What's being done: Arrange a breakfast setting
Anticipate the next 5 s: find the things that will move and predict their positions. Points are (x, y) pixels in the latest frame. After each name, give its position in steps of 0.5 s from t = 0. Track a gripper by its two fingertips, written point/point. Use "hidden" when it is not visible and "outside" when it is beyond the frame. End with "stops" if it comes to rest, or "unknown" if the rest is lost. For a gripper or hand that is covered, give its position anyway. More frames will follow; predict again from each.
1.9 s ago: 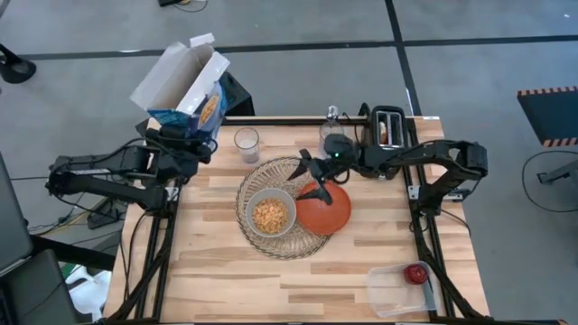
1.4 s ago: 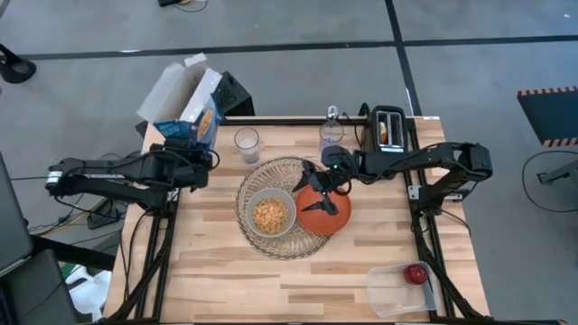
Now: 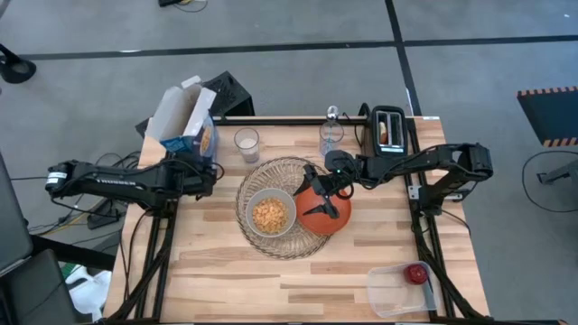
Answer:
robot's left gripper: (189, 159)/(208, 163) (193, 167)/(211, 174) (198, 178)/(215, 185) (209, 183)/(222, 194) (216, 195)/(227, 208) (235, 200)/(241, 218) (258, 209)/(262, 231) (279, 218)/(281, 241) (298, 234)/(301, 258) (296, 243)/(302, 265) (295, 249)/(301, 273)
robot's right gripper: (302, 215)/(293, 195) (302, 215)/(293, 195) (302, 215)/(293, 195) (303, 215)/(293, 195) (303, 215)/(293, 195) (303, 209)/(296, 189) (322, 207)/(317, 185) (333, 224)/(327, 203) (352, 256)/(342, 234) (371, 273)/(362, 250) (396, 273)/(397, 250)

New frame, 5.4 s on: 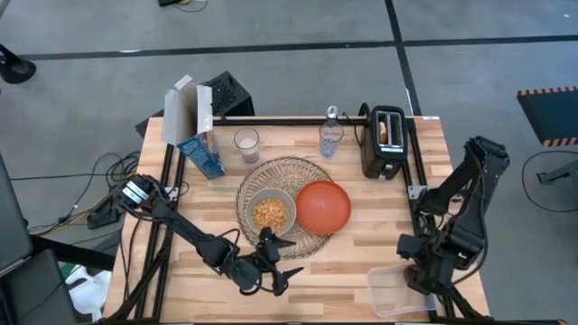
bagel half: (383, 135) (383, 135) (383, 135) hidden hidden (383, 135) (383, 135) (383, 135) (383, 135) (386, 132) (389, 124)
robot's left gripper: (297, 244)/(303, 267) (298, 241)/(305, 263) (299, 234)/(307, 256) (295, 228)/(303, 250) (294, 226)/(301, 247) (306, 218)/(312, 240) stops
robot's right gripper: (411, 275)/(417, 254) (387, 226)/(397, 208) (380, 156)/(395, 143) (380, 135)/(395, 128) (380, 131)/(389, 128) (379, 132)/(389, 128) (381, 131)/(389, 128) (380, 131)/(387, 128) (385, 130)/(388, 128) (388, 123)/(391, 122) (393, 113)/(397, 112)

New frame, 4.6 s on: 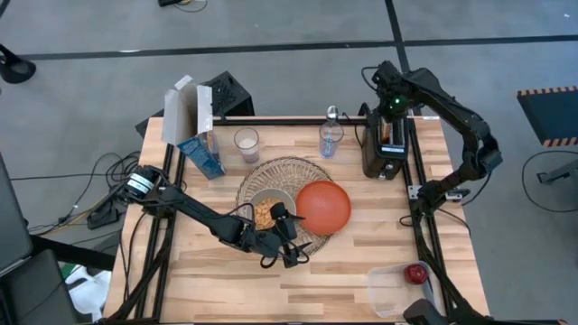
bagel half: (387, 131) (390, 122) (373, 140) (357, 158) (343, 175) (330, 192) (319, 206) stops
robot's right gripper: (389, 120)/(392, 119) (394, 112)/(397, 111) (383, 123)/(386, 121) (363, 152)/(364, 150) (339, 178)/(340, 175) (328, 192)/(329, 190) (326, 199)/(327, 197) (326, 202)/(328, 198) (329, 200)/(333, 191) (341, 234)/(341, 222) (354, 263)/(352, 250)

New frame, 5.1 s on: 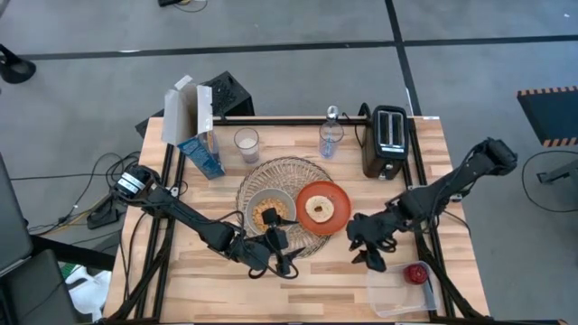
red apple: (415, 274) hidden (415, 274) (415, 274) (415, 274) hidden hidden hidden hidden (378, 259) (354, 225)
robot's right gripper: (354, 265)/(351, 252) (387, 277)/(388, 264) (409, 283)/(415, 271) (417, 281)/(428, 264) (413, 285)/(424, 265) (411, 285)/(424, 266) (413, 284)/(427, 264) (410, 284)/(423, 264) (413, 285)/(422, 268) (402, 280)/(408, 260) (355, 235)/(358, 215)

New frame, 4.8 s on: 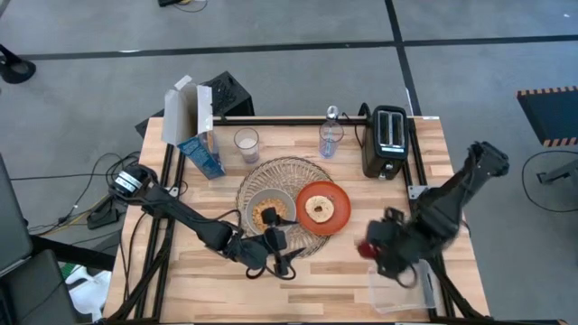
red apple: (368, 249) (333, 189) (322, 163) hidden hidden hidden hidden hidden hidden hidden hidden
robot's left gripper: (299, 224)/(304, 247) (277, 219)/(283, 241) (270, 218)/(275, 240) (258, 223)/(260, 246) (249, 219)/(252, 241) stops
robot's right gripper: (373, 257)/(377, 236) (337, 198)/(341, 180) (325, 165)/(333, 149) (307, 162)/(315, 147) (295, 172)/(302, 157) (297, 182)/(303, 166) (295, 183)/(301, 165) (295, 183)/(301, 165) (297, 183)/(302, 164) (305, 181)/(310, 160) (330, 185)/(338, 166)

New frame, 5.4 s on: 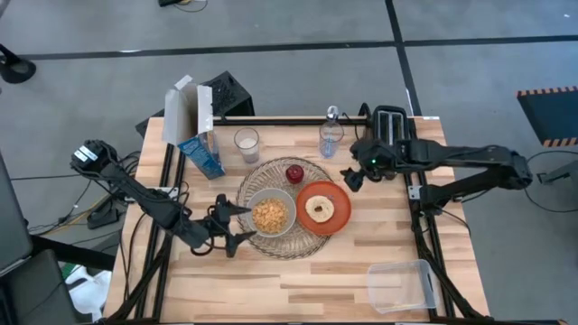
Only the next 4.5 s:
metal spoon: (331, 128) (331, 128) (331, 128) (330, 128) (328, 128) (327, 129) (326, 129) (325, 127) (322, 129) (308, 148)
robot's left gripper: (252, 211)/(257, 231) (252, 210)/(258, 230) (252, 210)/(258, 230) (252, 209)/(257, 230) (251, 209)/(257, 229) (251, 209)/(257, 229) (251, 209)/(257, 229) (251, 209)/(257, 229) (254, 201)/(261, 220) (268, 184)/(280, 203)
robot's right gripper: (340, 173)/(353, 158) (331, 142)/(345, 131) (331, 122)/(345, 115) (323, 122)/(335, 113) (325, 121)/(333, 115) (325, 122)/(328, 120) (323, 125)/(324, 124) (323, 120)/(324, 119) (324, 120)/(325, 118) (309, 146)/(309, 144)

